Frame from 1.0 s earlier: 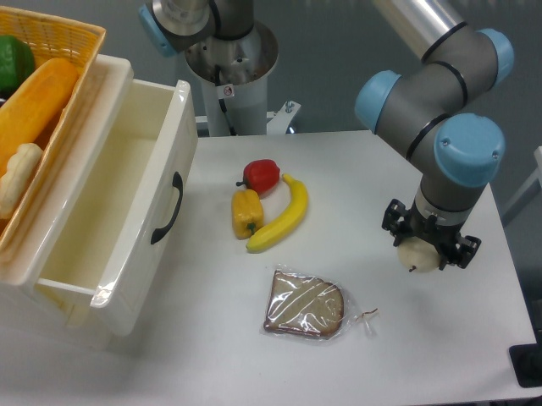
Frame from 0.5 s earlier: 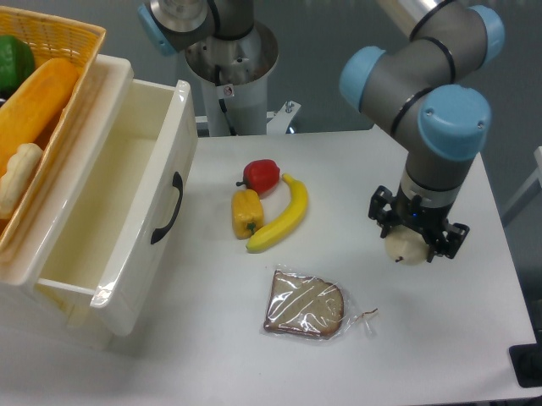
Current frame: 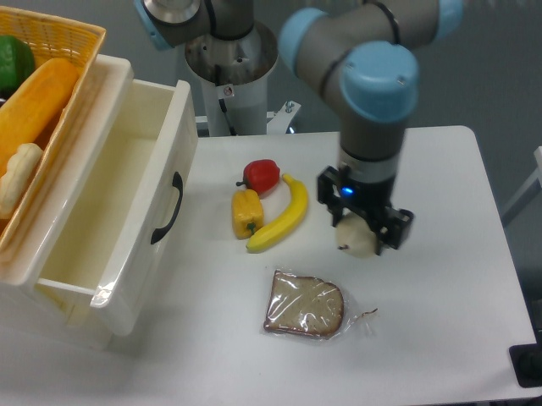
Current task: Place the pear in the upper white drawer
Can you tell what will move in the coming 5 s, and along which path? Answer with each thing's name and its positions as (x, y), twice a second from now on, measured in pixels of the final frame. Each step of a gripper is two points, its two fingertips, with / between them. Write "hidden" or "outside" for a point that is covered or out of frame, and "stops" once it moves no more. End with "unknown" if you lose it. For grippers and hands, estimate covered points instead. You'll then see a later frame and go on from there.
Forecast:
pale pear: (358, 234) (285, 206) (169, 191) (105, 187) (94, 186) (99, 189) (101, 189) (106, 213) (113, 230) (116, 224) (122, 222)
gripper: (364, 241)/(354, 235) (296, 212)/(287, 207) (176, 202)/(170, 195) (109, 196)/(105, 188) (101, 195)/(97, 187) (109, 202)/(99, 183) (114, 205)/(100, 178) (118, 208)/(96, 167) (125, 209)/(102, 169) (220, 213)/(182, 180) (337, 218)/(289, 195)

